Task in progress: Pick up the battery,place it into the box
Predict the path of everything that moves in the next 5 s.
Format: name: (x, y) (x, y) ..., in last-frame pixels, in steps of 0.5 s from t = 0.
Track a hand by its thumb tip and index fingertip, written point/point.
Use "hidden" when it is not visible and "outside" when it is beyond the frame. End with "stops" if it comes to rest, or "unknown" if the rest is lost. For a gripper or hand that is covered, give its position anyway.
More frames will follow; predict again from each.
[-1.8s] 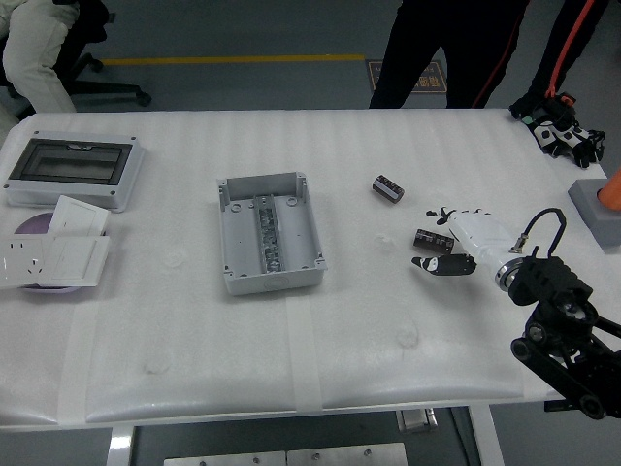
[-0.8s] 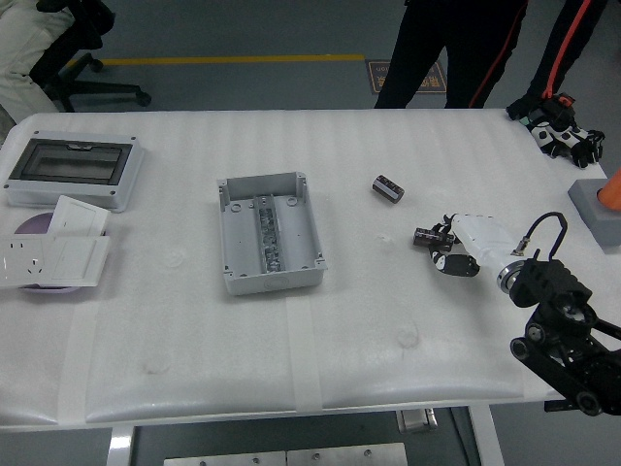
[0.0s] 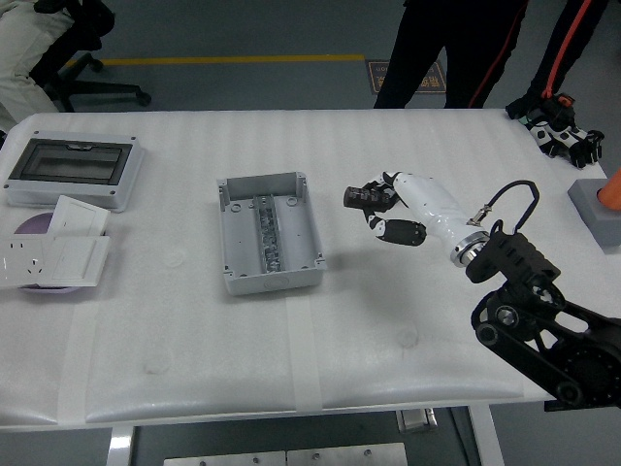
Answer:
dark brown cylindrical battery: (367, 199) (300, 228) (298, 252) stops
white and black robot hand: (367, 209)/(364, 188) (301, 238)/(297, 217) (314, 223)/(325, 162) (349, 204)/(364, 154) (376, 191)/(393, 150) (373, 203)/(388, 166) (375, 206)/(387, 180) (374, 208)/(385, 188) (375, 204)/(385, 186) (377, 205)/(387, 189) (380, 206)/(385, 189)

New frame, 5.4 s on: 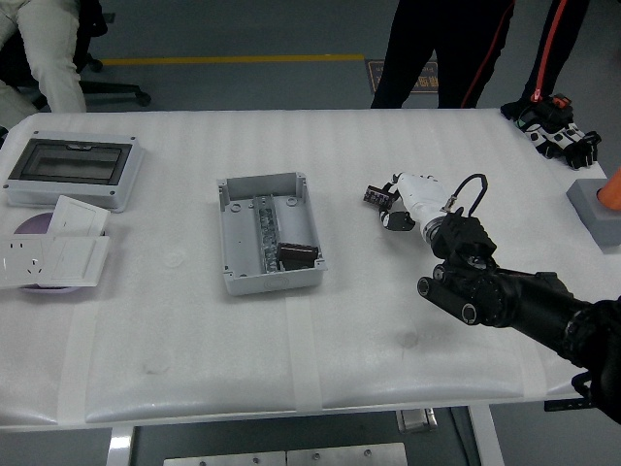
black cylindrical battery: (379, 197) (373, 188) (333, 173) (278, 198) (263, 234) (247, 247) (240, 248) stops
white and black robot hand: (381, 208)/(383, 188) (376, 198)/(376, 179) (336, 185)/(335, 159) (281, 209)/(276, 183) (272, 245)/(267, 212) (277, 263)/(273, 204) (338, 189)/(360, 129) (423, 145)/(455, 106) (461, 146)/(494, 113) (501, 145)/(537, 113) (544, 148)/(578, 133)

